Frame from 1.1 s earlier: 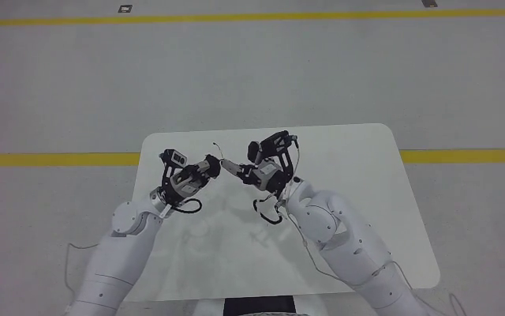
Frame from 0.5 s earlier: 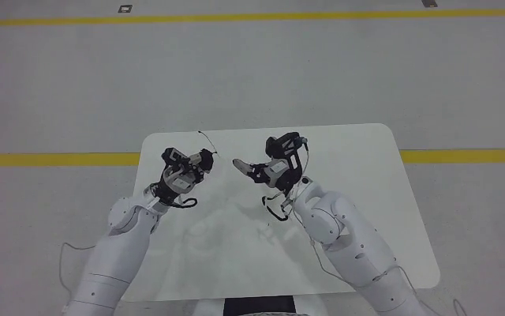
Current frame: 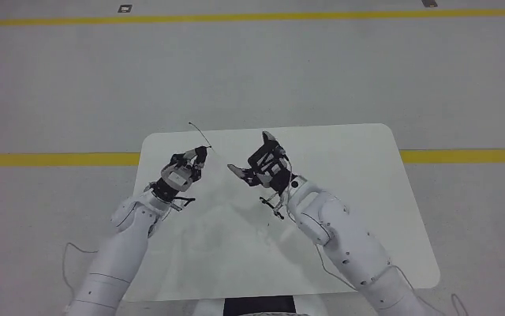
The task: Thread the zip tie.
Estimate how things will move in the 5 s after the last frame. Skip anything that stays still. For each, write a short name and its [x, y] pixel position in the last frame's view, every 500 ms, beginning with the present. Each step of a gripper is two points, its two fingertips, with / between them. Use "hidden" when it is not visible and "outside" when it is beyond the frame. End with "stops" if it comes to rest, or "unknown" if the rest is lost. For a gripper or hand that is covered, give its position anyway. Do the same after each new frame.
black zip tie: [204, 137] [203, 136] [203, 136] [205, 138] [205, 138] [205, 138] [205, 138] [206, 140] [207, 141] [207, 143] [211, 146]
robot's right gripper: [226, 169]/[266, 133] [224, 168]/[263, 132] [222, 170]/[261, 132] [214, 170]/[249, 132] [213, 159]/[229, 142] [212, 157]/[224, 143] [212, 154]/[220, 145] [212, 153]/[216, 148] [214, 151]/[215, 150] [218, 152]/[219, 151] [224, 153]/[225, 152]

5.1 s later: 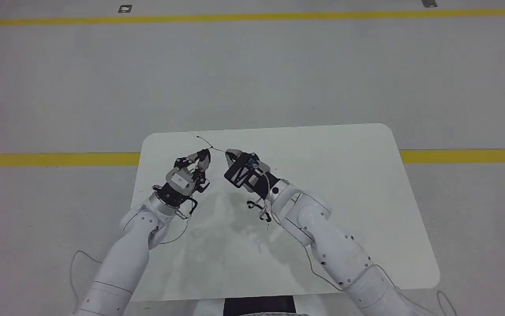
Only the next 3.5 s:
black zip tie: [212, 147] [218, 148] [224, 148] [229, 148] [220, 161] stops
robot's right gripper: [226, 153]/[226, 153] [231, 153]/[232, 152] [239, 150]/[239, 150] [246, 148]/[247, 148] [249, 150]/[266, 135] [251, 159]/[293, 126] [266, 145]/[310, 119] [305, 120]/[324, 122]

